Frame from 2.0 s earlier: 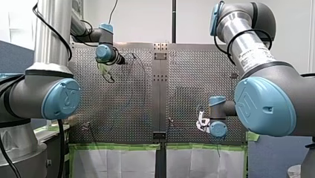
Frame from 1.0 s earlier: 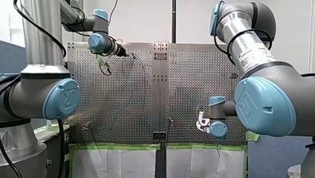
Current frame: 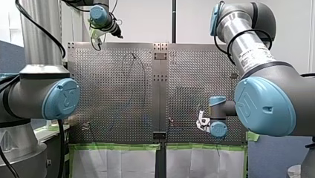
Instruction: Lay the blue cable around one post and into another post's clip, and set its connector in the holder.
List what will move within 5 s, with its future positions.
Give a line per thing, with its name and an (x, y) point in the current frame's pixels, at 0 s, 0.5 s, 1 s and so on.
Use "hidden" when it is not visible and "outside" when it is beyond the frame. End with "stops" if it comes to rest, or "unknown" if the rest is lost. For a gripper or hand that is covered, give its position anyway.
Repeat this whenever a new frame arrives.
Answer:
robot's left gripper: (119, 33) (119, 27) (117, 36) (117, 43) (115, 46) (111, 45) (110, 44) (108, 42) (113, 45) (120, 47) (128, 61)

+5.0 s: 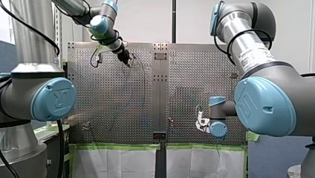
robot's left gripper: (128, 61) (132, 74) (136, 90) (137, 110) (136, 120) (145, 117) (148, 119) (153, 114) (155, 108) (154, 112) (162, 118)
robot's right gripper: (215, 125) (215, 125) (215, 125) (214, 125) (213, 125) (210, 126) (206, 117) (201, 115) (198, 114) (196, 103) (193, 100)

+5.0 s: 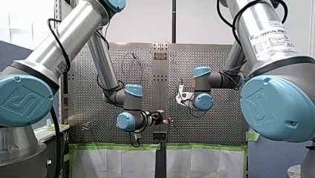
blue cable: (141, 97) (141, 97) (141, 97) (140, 96) (140, 96) (140, 96) (140, 97) (140, 99) (141, 101) (142, 104) (142, 105)
robot's left gripper: (162, 118) (160, 115) (158, 115) (154, 114) (152, 113) (151, 113) (151, 112) (152, 115) (158, 121) (161, 133) (164, 138)
robot's right gripper: (193, 100) (191, 100) (187, 100) (183, 98) (179, 98) (178, 98) (179, 98) (184, 107) (194, 116) (203, 123) (206, 122)

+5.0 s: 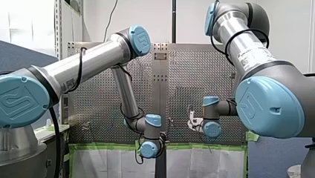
robot's left gripper: (164, 138) (158, 136) (162, 130) (162, 127) (162, 125) (160, 127) (159, 126) (160, 125) (160, 124) (160, 123) (160, 121)
robot's right gripper: (206, 122) (205, 121) (205, 122) (207, 119) (208, 118) (208, 119) (209, 119) (210, 117) (213, 120) (216, 122) (218, 123)

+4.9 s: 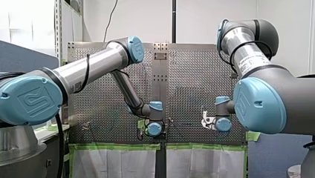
robot's left gripper: (160, 121) (159, 122) (162, 125) (163, 123) (161, 127) (161, 125) (163, 126) stops

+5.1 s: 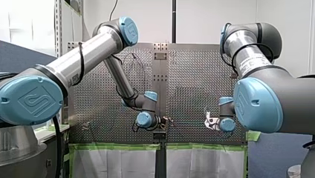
robot's left gripper: (164, 124) (165, 122) (167, 121) (169, 119) (173, 120) (173, 120) (173, 120) (167, 122) (163, 120) (159, 115) (152, 111)

